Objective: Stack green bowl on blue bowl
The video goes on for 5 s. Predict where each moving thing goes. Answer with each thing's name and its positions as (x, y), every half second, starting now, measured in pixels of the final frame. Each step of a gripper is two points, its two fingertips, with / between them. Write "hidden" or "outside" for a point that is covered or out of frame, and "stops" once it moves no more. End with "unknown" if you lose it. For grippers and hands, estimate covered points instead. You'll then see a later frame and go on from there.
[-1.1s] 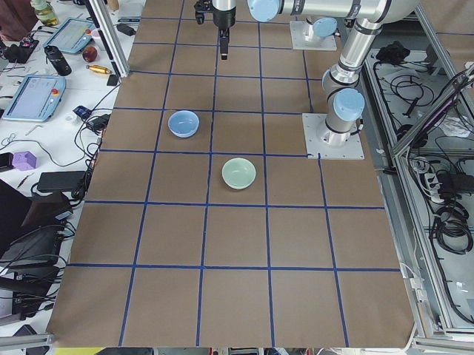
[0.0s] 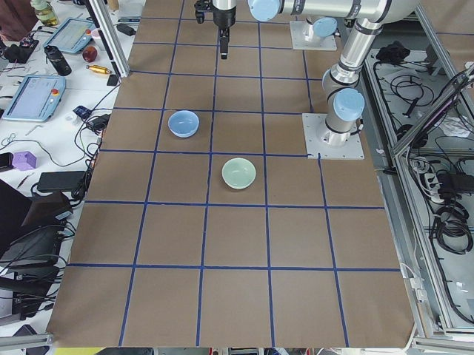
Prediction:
green bowl: (238, 173) (238, 173) (238, 173) (238, 173) (238, 173) (238, 173) (238, 173) (224, 158) (203, 135) (194, 128) (187, 124)
black robot gripper: (224, 58)/(224, 53) (224, 59)/(224, 54) (224, 88)/(224, 81) (229, 145)/(229, 136) (232, 184)/(233, 172) (234, 197)/(235, 183) (236, 195)/(237, 186) (221, 177)/(222, 171) (199, 153)/(199, 148) (189, 142)/(189, 137) (184, 136)/(183, 131)

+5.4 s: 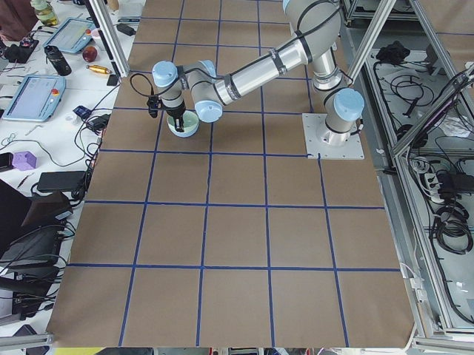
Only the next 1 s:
black robot gripper: (180, 132)/(179, 126) (190, 107)/(189, 101) (207, 72)/(207, 66)

